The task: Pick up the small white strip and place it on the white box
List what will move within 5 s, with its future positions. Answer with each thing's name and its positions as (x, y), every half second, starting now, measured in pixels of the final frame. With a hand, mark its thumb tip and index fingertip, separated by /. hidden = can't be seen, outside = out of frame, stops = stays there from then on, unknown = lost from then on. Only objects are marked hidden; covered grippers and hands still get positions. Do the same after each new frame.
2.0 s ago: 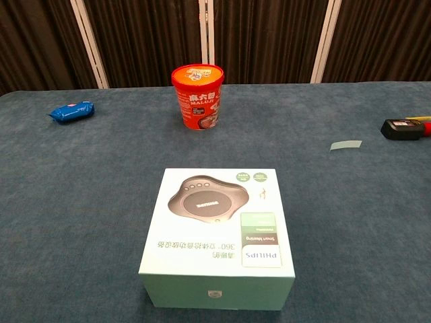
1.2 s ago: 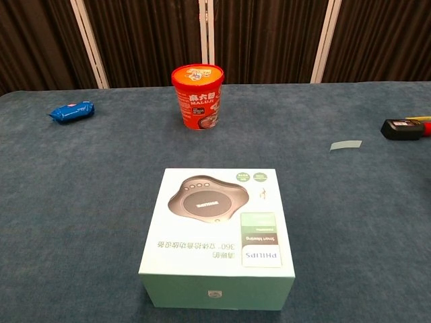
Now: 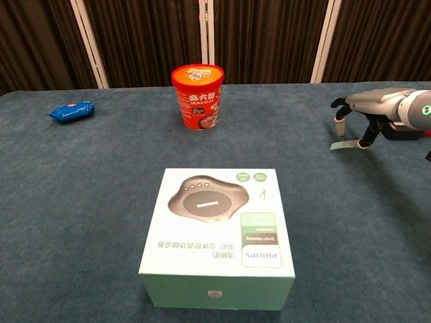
small white strip: (346, 144) (346, 144) (344, 143) (322, 124) (296, 119) (279, 149) (262, 170) (223, 180) (212, 184) stops
right robot hand: (350, 143)/(341, 136) (353, 144)/(348, 140) (349, 140)/(347, 138) (327, 119)/(325, 117) (299, 107)/(297, 108) (280, 135)/(277, 136) (264, 156)/(261, 157) (253, 167)/(214, 157) (273, 139)/(222, 119) (366, 59)/(353, 41) outside
left robot hand: outside outside outside outside outside outside outside outside outside (9, 107)/(58, 85) (75, 111)/(118, 118)

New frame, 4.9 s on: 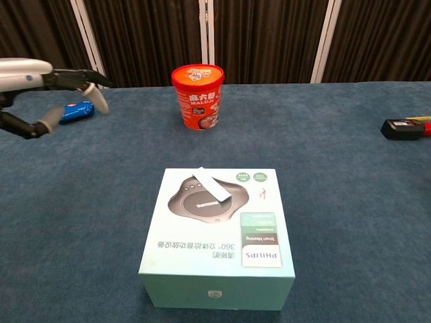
left robot hand: (61, 108)/(106, 112) (167, 133)/(197, 159) (201, 163)/(224, 189) (203, 171)/(227, 197) (204, 174)/(229, 201) (207, 171)/(231, 198) (211, 177)/(234, 204) (213, 177)/(236, 203) (207, 175)/(231, 202) (203, 172)/(227, 199) (199, 176)/(224, 203)

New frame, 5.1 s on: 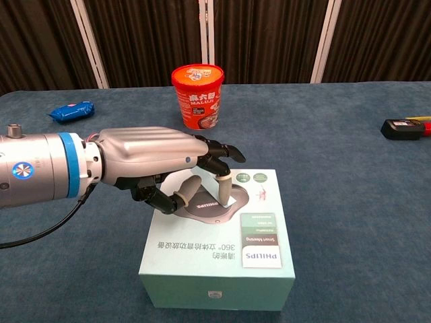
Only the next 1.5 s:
left robot hand: (199, 177)/(223, 205) (200, 178)/(224, 206) (204, 179)/(228, 206) (187, 112)/(215, 137)

